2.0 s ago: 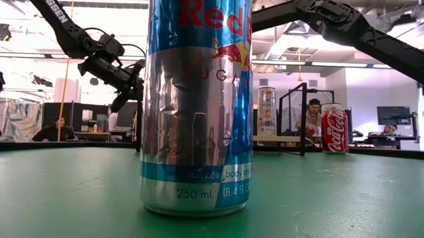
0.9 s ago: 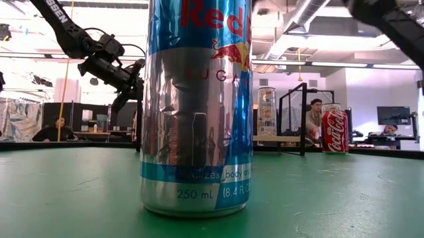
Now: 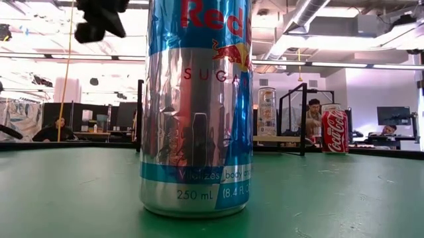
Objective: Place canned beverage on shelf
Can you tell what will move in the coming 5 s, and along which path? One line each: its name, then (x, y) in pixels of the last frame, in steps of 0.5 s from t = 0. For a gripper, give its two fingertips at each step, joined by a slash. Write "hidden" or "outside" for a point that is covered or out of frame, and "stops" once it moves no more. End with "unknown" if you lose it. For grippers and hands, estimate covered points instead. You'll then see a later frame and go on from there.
robot's left gripper: (126, 36)/(126, 36) (78, 23)/(78, 23) (9, 32)/(1, 23) (4, 52)/outside outside outside (23, 66)/outside (172, 50)/(175, 34) (184, 82)/(191, 76) (174, 95)/(179, 91) (171, 100)/(174, 94)
robot's right gripper: outside outside outside outside outside outside outside outside/(274, 0) (269, 5)/(269, 6) (265, 10)/(265, 10) (265, 10)/(265, 10)

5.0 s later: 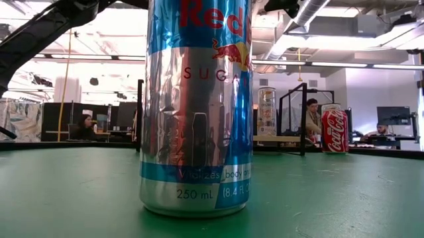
robot's left gripper: (171, 99)/(174, 94) (173, 94)/(177, 87) (170, 47)/(175, 38) (152, 3)/outside (147, 8)/outside (145, 11)/outside (145, 12)/outside (144, 13)/outside (144, 15)/(146, 1) stops
robot's right gripper: (265, 10)/(265, 10) (265, 10)/(265, 10) (230, 33)/(230, 34) (187, 66)/(187, 66) (170, 80)/(170, 81) (173, 87)/(173, 87) (177, 89)/(177, 89) (176, 86)/(176, 86) (182, 88)/(183, 88) (180, 86)/(180, 86) (178, 92)/(178, 92)

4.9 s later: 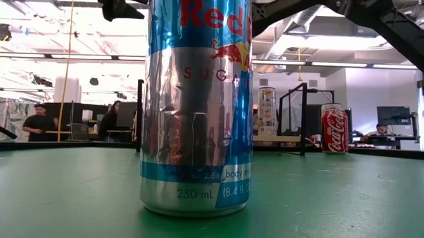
robot's left gripper: (145, 18)/(148, 4) (145, 18)/(148, 4) (145, 19)/(148, 5) (144, 20)/(148, 7) (153, 18)/outside (149, 7)/outside (148, 2)/outside (149, 9)/outside (153, 17)/outside (152, 21)/outside (157, 20)/outside
robot's right gripper: (178, 89)/(178, 89) (174, 96)/(175, 96) (175, 96)/(175, 96) (190, 70)/(190, 71) outside outside outside outside outside outside outside

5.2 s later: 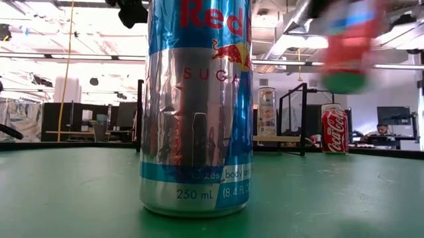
red can with blue and white label: (350, 44) (245, 78) (243, 97) (245, 106) (244, 108) hidden hidden hidden hidden hidden hidden
robot's left gripper: (158, 22)/(152, 2) (163, 35)/(156, 15) (162, 44)/(162, 25) (165, 40)/(168, 22) (165, 40)/(167, 22) (165, 40)/(167, 22) (165, 40)/(167, 23) (164, 42)/(167, 25) (163, 41)/(167, 29) (145, 29)/(145, 29) (143, 37)/(143, 37)
robot's right gripper: (361, 11)/(345, 37) (247, 64)/(252, 73) (246, 89)/(246, 92) (247, 97)/(248, 99) (245, 99)/(246, 101) (245, 98)/(246, 101) (249, 65)/(251, 72) (251, 64)/(260, 71) (261, 95)/(263, 95) (260, 96)/(261, 96) (249, 93)/(249, 93)

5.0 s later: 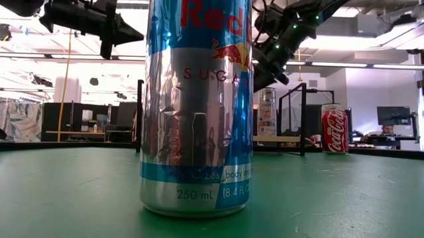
robot's left gripper: (143, 37)/(143, 37) (144, 33)/(144, 33) (144, 34)/(144, 34) (144, 34)/(144, 34) (144, 35)/(144, 35) (174, 54)/(174, 54) (194, 81)/(194, 81) (201, 95)/(201, 95) (202, 95)/(202, 95) (201, 96)/(201, 96) (201, 98)/(201, 98)
robot's right gripper: (249, 93)/(249, 93) (249, 90)/(249, 91) (244, 97)/(244, 97) (231, 106)/(231, 106) (228, 88)/(228, 88) (233, 87)/(233, 87) (229, 90)/(229, 90) (230, 90)/(230, 90) (228, 88)/(229, 88) (227, 103)/(227, 103) (228, 106)/(228, 106)

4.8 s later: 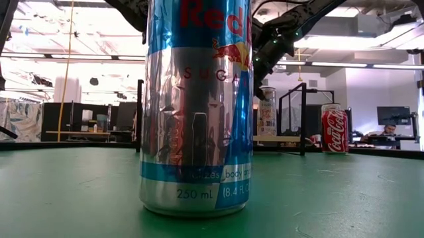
robot's left gripper: (201, 97)/(201, 97) (201, 99)/(201, 99) (196, 89)/(196, 89) (203, 92)/(203, 92) (206, 95)/(206, 95) (204, 98)/(204, 98) (201, 96)/(201, 96) (186, 55)/(186, 55) (168, 52)/(168, 52) (165, 57)/(165, 57) (165, 57)/(165, 57)
robot's right gripper: (226, 104)/(226, 105) (230, 107)/(230, 107) (232, 107)/(232, 107) (230, 105)/(230, 105) (231, 106)/(232, 106) (230, 104)/(230, 104) (231, 103)/(231, 103) (241, 91)/(241, 91) (233, 93)/(233, 93) (225, 102)/(225, 102) (218, 102)/(218, 103)

